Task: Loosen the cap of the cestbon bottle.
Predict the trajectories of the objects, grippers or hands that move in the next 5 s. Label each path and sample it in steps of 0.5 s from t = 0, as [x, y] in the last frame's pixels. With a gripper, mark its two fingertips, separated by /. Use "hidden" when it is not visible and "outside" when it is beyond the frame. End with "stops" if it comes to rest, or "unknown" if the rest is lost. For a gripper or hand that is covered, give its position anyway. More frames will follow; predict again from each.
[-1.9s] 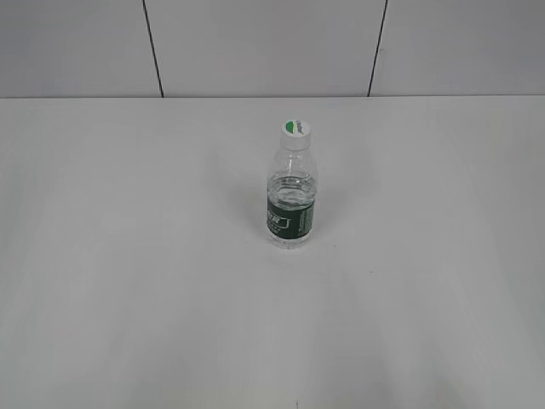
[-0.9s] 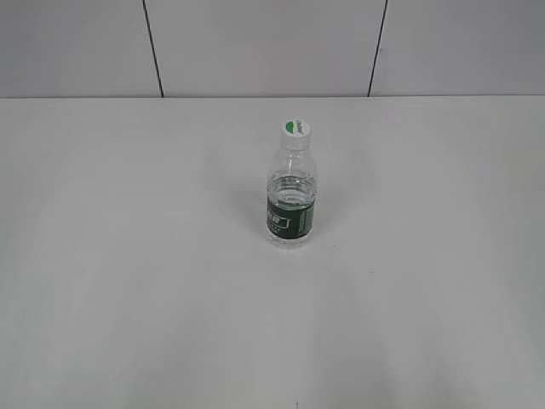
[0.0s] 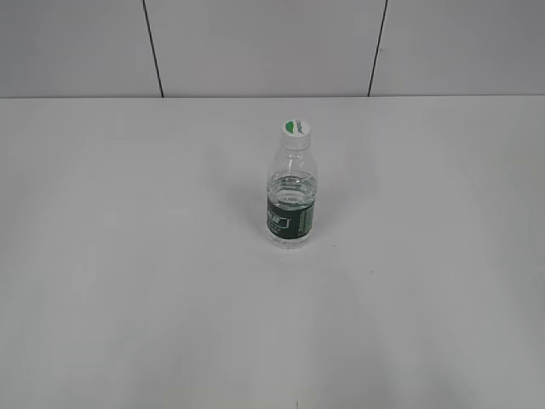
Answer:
robot's left gripper: outside outside outside outside outside [74, 124]/[110, 135] [166, 150]/[188, 171] [213, 177]/[227, 209] [252, 184]/[264, 219] [288, 186]/[300, 222] [301, 190]/[316, 223]

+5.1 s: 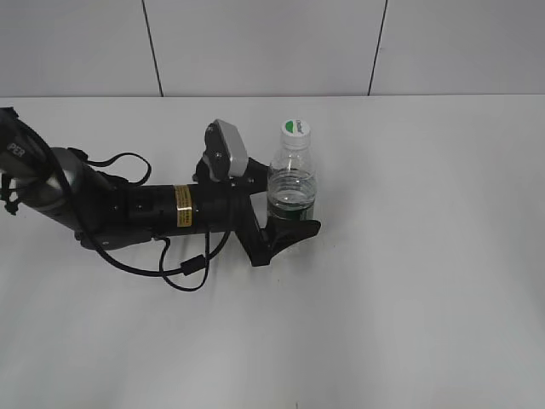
white and green bottle cap: [295, 134] [296, 135] [298, 136] [301, 142] stops
robot's left gripper: [301, 188]/[316, 221] [302, 194]/[313, 217] [303, 195]/[313, 219] [307, 202]/[316, 227] stops
robot's right gripper: outside outside outside outside [482, 78]/[523, 75] [353, 94]/[386, 87] [300, 116]/[332, 111] [285, 139]/[317, 132] [288, 143]/[320, 135] [289, 149]/[320, 141] [290, 150]/[313, 144]

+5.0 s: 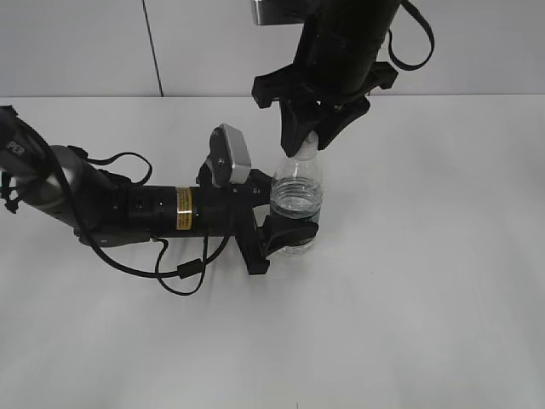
robot's right gripper: [290, 150]/[313, 144] [299, 155]/[304, 137] [307, 156]/[297, 135] [302, 163]/[291, 131] [286, 128]/[313, 103] [281, 120]/[326, 118] [277, 142]/[320, 139] [281, 148]/[316, 146] [288, 151]/[309, 144] [301, 156]/[298, 136] [309, 155]/[298, 135]

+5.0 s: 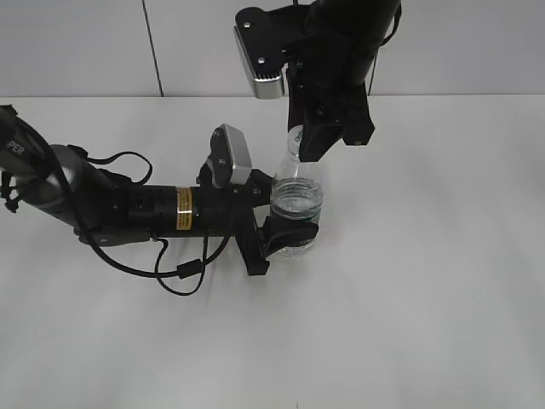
white and green bottle cap: [303, 141] [303, 141] [302, 141] [302, 141] [302, 141] [302, 141] [303, 141] [303, 140] [303, 140] [303, 139] [313, 109]
robot's right gripper: [309, 155]/[298, 135] [312, 158]/[295, 122] [287, 119]/[321, 101] [279, 126]/[325, 124] [280, 141]/[321, 138] [284, 141]/[319, 138] [283, 146]/[318, 143] [288, 146]/[313, 143] [297, 153]/[303, 135] [307, 152]/[300, 131] [305, 135]/[297, 114]

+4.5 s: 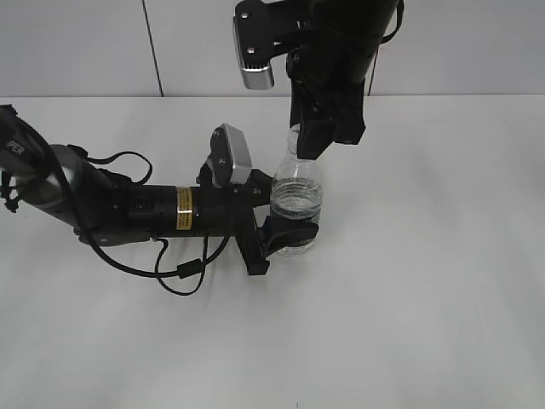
white and green bottle cap: [303, 139] [313, 108] [323, 78] [371, 57] [456, 79] [490, 178] [464, 202] [453, 219] [448, 230] stops
robot's right gripper: [307, 152]/[300, 131] [305, 135]/[296, 114] [319, 92]/[312, 67] [370, 66]/[379, 47] [440, 85]/[461, 78] [475, 193]/[498, 190] [447, 207]/[468, 207] [439, 229]/[460, 229] [435, 231]/[461, 229] [426, 227]/[466, 225] [424, 226]/[464, 224]

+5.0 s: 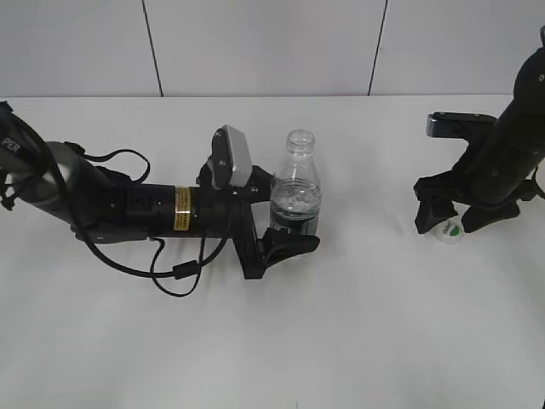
robot's left gripper: [306, 202]/[316, 237] [284, 212]/[289, 247] [251, 196]/[254, 233] [167, 98]/[191, 128] [39, 96]/[81, 117] outside/[40, 207] outside/[39, 223] outside/[13, 233] outside outside outside
robot's right gripper: [423, 229]/[463, 226] [434, 189]/[476, 186] [445, 166]/[489, 161] [456, 147]/[501, 142] [466, 145]/[511, 138] [482, 168]/[527, 157] [516, 200]/outside outside outside outside outside

